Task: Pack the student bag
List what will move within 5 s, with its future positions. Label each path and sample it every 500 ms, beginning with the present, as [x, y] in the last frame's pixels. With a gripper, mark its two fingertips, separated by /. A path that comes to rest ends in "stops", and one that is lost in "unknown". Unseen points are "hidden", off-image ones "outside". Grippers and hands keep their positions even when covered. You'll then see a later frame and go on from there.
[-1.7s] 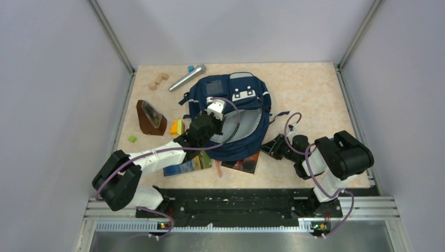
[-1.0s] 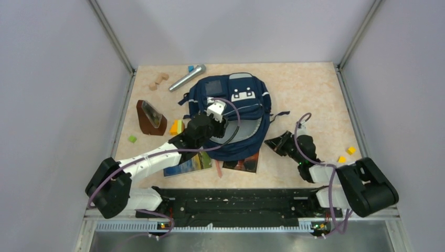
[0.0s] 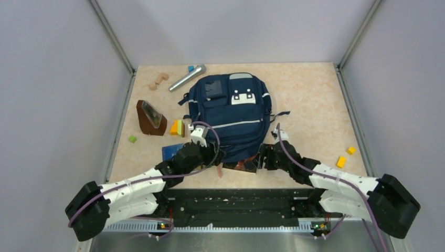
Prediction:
robot's left gripper: [214, 151]/[225, 153] [223, 153]/[233, 155] [228, 161]/[239, 165] [234, 165]/[241, 168] [239, 165]/[240, 166] [242, 166]/[242, 166] [244, 167]/[244, 167] [243, 167]/[250, 172] [245, 172]/[251, 178] [246, 175]/[254, 184] [249, 187]/[255, 198]
robot's right gripper: [253, 160]/[263, 160] [248, 162]/[259, 162] [255, 162]/[259, 162] [258, 161]/[262, 161] [259, 163]/[261, 164] [255, 163]/[258, 164] [254, 167]/[254, 167] [254, 167]/[254, 167] [254, 167]/[254, 167] [254, 167]/[254, 167] [252, 163]/[252, 163]

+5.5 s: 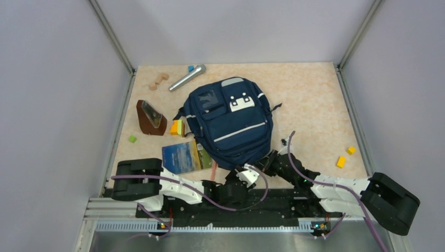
dark brown book: hidden hidden hidden [240, 153] [245, 159] [252, 166] [240, 154] [236, 135] [242, 139] [247, 141] [247, 141]
robot's left gripper: [240, 173]/[248, 181] [238, 167]/[246, 175] [239, 164]/[246, 170] [242, 163]/[242, 163] [241, 155]/[241, 155] [239, 153]/[239, 153] [224, 137]/[224, 137] [223, 109]/[223, 109] [224, 123]/[224, 123] [231, 145]/[234, 149] [233, 149]/[233, 149]
robot's right gripper: [253, 162]/[253, 162] [252, 161]/[252, 161] [252, 160]/[252, 160] [255, 153]/[258, 155] [261, 148]/[271, 153] [262, 150]/[271, 155] [267, 139]/[279, 142] [264, 139]/[276, 142] [262, 147]/[271, 151] [261, 148]/[269, 154] [261, 147]/[268, 153]

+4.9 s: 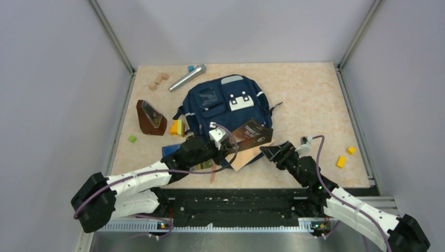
dark brown book: [247, 141] [245, 141] [249, 141] [248, 143] [248, 143] [248, 143] [255, 133] [267, 114] [287, 121] [288, 124] [287, 127]
robot's left gripper: [233, 149]/[233, 149] [227, 136]/[227, 136] [232, 142]/[237, 150] [239, 153]/[248, 172] [217, 132]/[233, 142] [205, 130]/[223, 138] [205, 132]/[222, 139] [212, 136]/[228, 147] [235, 136]/[248, 150] [233, 133]/[246, 147] [230, 132]/[243, 146]
robot's right gripper: [261, 147]/[268, 153] [262, 145]/[269, 152] [263, 143]/[268, 150] [266, 142]/[271, 150] [264, 143]/[270, 152] [265, 141]/[270, 147] [267, 135]/[268, 136] [280, 107]/[280, 107] [303, 111]/[303, 111] [303, 116]/[303, 116] [301, 117]/[301, 117]

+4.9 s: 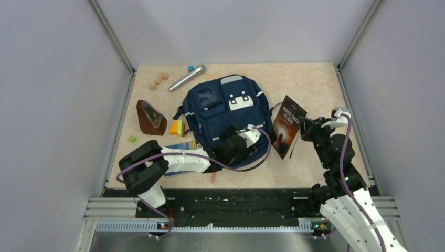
dark brown book: [288, 127] [282, 130] [269, 140] [260, 136] [256, 130] [247, 129] [238, 118] [231, 104] [228, 99] [228, 98] hidden
robot's left gripper: [230, 133]/[244, 146] [230, 132]/[231, 133] [230, 109]/[230, 109] [229, 99]/[229, 99] [229, 97]/[229, 97] [227, 96]/[227, 96] [226, 90]/[226, 90] [227, 90]/[227, 90] [224, 94]/[224, 94] [223, 100]/[223, 100] [221, 114]/[235, 123]
robot's right gripper: [302, 117]/[302, 117] [297, 118]/[297, 118] [283, 131]/[283, 132] [278, 125]/[278, 125] [274, 117]/[274, 117] [264, 119]/[264, 119] [257, 109]/[257, 109] [247, 97]/[247, 97] [240, 97]/[246, 100] [252, 107]/[262, 109] [254, 123]/[264, 120]

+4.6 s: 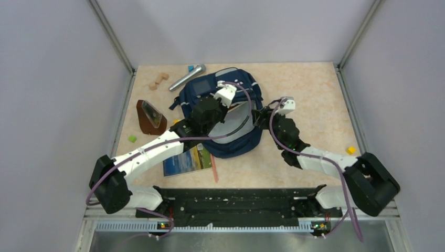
navy blue backpack: [222, 113] [222, 112] [222, 112] [223, 111] [223, 109] [224, 107] [224, 103] stops
blue and green book: [186, 158] [186, 158] [186, 158] [188, 156] [190, 154] [192, 151] [192, 150] [194, 151] [195, 154] [194, 158] [198, 159]
orange pencil: [213, 169] [213, 169] [213, 169] [217, 167] [222, 163] [227, 160] [232, 157] stops
robot's left gripper: [224, 103]/[224, 103] [217, 116]/[231, 123] [168, 146]/[182, 140] [158, 158]/[170, 146] [165, 157]/[175, 147] [165, 156]/[176, 145] [167, 149]/[177, 140] [169, 148]/[172, 145] [170, 150]/[173, 148] [167, 153]/[174, 146] [159, 139]/[170, 132]
robot's right gripper: [253, 110]/[263, 110] [251, 127]/[261, 123] [213, 158]/[220, 151] [196, 176]/[203, 171] [205, 167]/[213, 163] [210, 158]/[219, 155] [213, 151]/[222, 149] [210, 152]/[216, 151] [210, 153]/[213, 153] [210, 154]/[210, 154] [208, 161]/[208, 161]

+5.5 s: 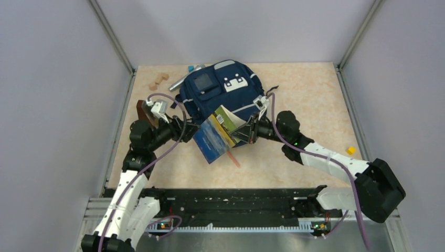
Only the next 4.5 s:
blue and green book: [219, 133] [216, 143] [218, 142] [222, 134] [225, 133] [241, 127] [267, 114] [277, 113] [283, 116] [288, 117]
robot's left gripper: [191, 123]/[200, 126] [205, 130]/[211, 134] [213, 138]/[214, 139] [212, 127]/[212, 128] [215, 128]/[215, 128] [213, 127]/[213, 128] [218, 128]/[230, 135] [225, 116]/[238, 126] [226, 113]/[237, 124] [229, 113]/[229, 113]
robot's right gripper: [230, 133]/[230, 133] [231, 140]/[231, 140] [241, 125]/[250, 115] [244, 131]/[251, 123] [231, 142]/[234, 132] [229, 136]/[229, 136] [263, 114]/[263, 114] [285, 120]/[286, 121] stops

